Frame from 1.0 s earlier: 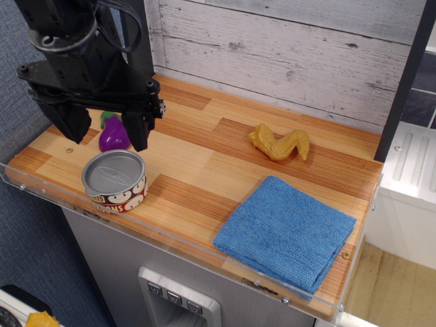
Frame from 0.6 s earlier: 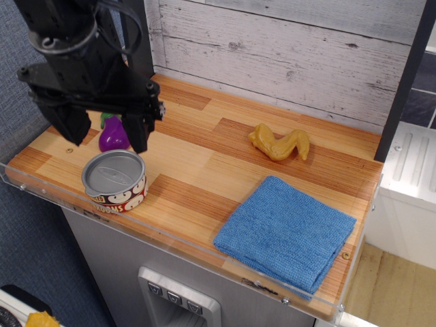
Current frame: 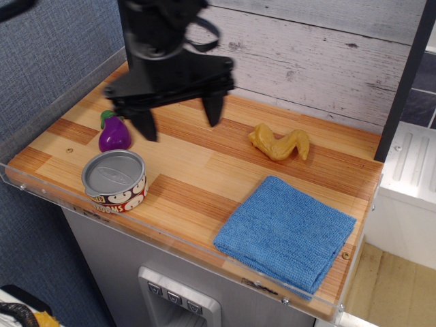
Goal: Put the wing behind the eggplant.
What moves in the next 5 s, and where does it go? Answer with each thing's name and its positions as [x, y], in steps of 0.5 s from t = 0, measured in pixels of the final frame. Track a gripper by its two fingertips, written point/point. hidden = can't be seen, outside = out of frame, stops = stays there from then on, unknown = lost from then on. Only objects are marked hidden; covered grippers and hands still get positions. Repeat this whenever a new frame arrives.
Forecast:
yellow toy chicken wing: [279, 144] [279, 144] [279, 144] [283, 143] [283, 143] [271, 130] [245, 121] [217, 115] [191, 121] [179, 122] [168, 123]
black robot gripper: [153, 140]/[214, 125] [222, 133]/[271, 113] [258, 140]/[299, 118] [254, 148]/[292, 130] [254, 148]/[286, 135] [244, 132]/[275, 124] [224, 117]/[253, 116] [204, 105]/[229, 112] [184, 108]/[206, 120] [170, 107]/[191, 119] [159, 108]/[181, 121]

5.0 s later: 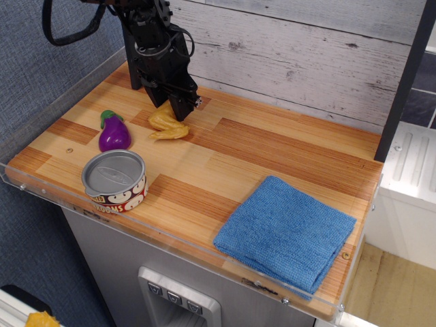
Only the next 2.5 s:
black robot gripper: [159, 108]/[181, 121] [157, 107]/[189, 123] [161, 90]/[197, 106] [148, 79]/[188, 95] [65, 91]/[115, 106] [1, 97]/[59, 106]

